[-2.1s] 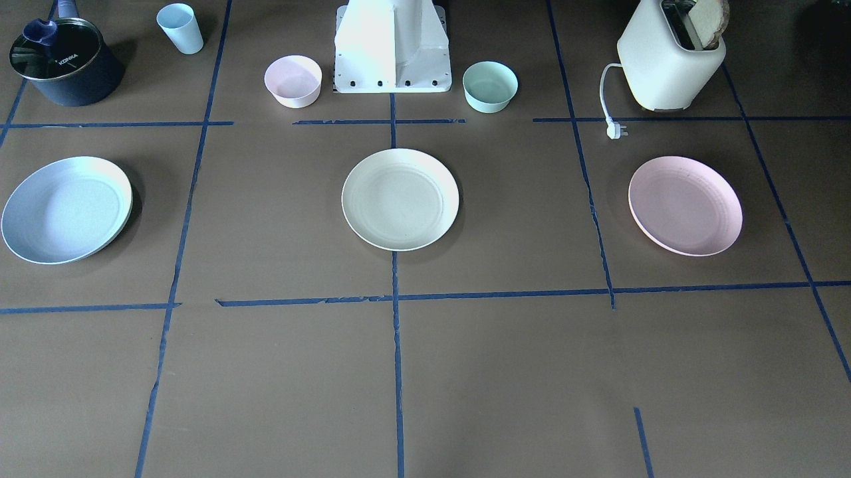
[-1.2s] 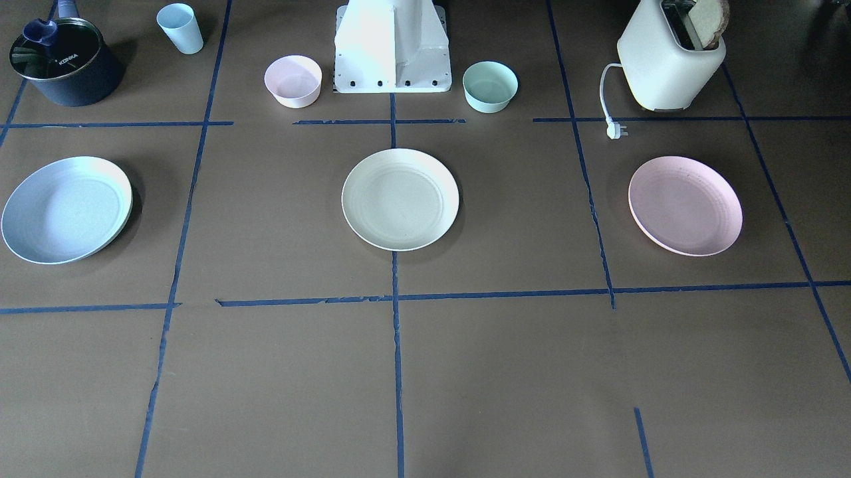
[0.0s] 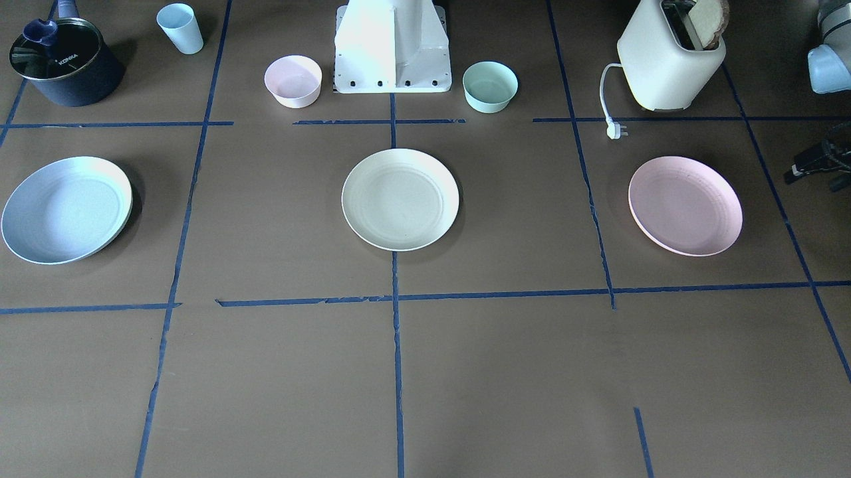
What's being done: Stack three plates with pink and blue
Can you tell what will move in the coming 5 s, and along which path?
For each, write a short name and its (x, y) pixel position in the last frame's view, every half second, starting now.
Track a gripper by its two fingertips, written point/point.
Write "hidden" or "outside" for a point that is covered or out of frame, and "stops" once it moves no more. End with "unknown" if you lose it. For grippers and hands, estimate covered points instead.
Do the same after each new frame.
pink plate: (685, 206) (685, 206) (671, 212) (619, 223) (524, 209) (430, 195) (402, 196) stops
light blue plate: (66, 210) (66, 210) (66, 210) (66, 210) (66, 210) (66, 210) (66, 210) (66, 210) (75, 210) (92, 211) (112, 212)
robot's left gripper: (828, 187)/(787, 180) (763, 207)/(725, 203) (728, 214)/(715, 213) (678, 228)/(676, 228) (535, 211)/(533, 211) (465, 202)/(463, 202) (466, 204)/(450, 198) (490, 210)/(450, 194) (498, 213)/(457, 196) (501, 206)/(460, 188) (500, 203)/(459, 184)
robot's right gripper: outside outside outside outside outside outside outside (8, 209)/outside (28, 213)/outside (25, 216)/(10, 218) (64, 213)/(61, 214)

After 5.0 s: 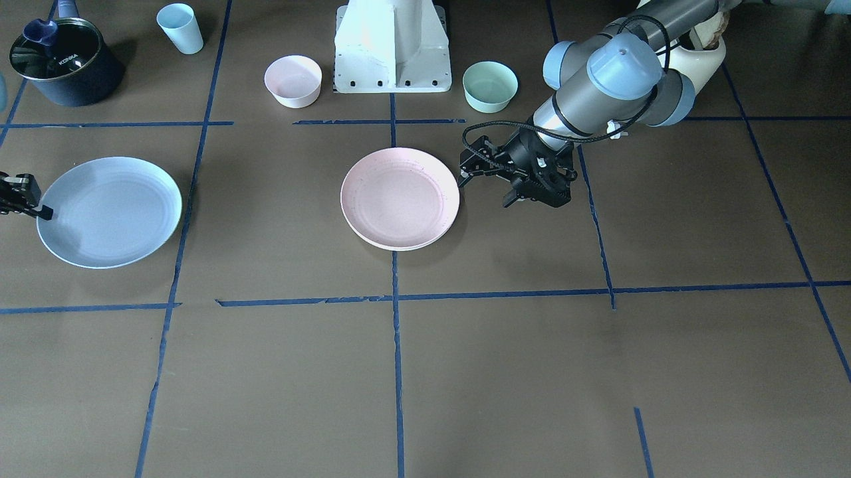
light blue plate: (109, 212) (254, 197) (365, 186) (399, 186) (400, 195) stops
robot's left gripper: (500, 203)/(459, 184) (499, 200)/(458, 181) (511, 205)/(468, 184) (515, 205)/(471, 185) (548, 218)/(505, 202) (711, 247)/(661, 234) outside/(829, 201) outside outside outside outside
robot's right gripper: (62, 213)/(59, 214) (254, 197)/(252, 197) (331, 174)/(329, 175) (337, 178)/(331, 179) (263, 208)/(225, 211) (70, 231)/(22, 236) outside outside outside outside outside

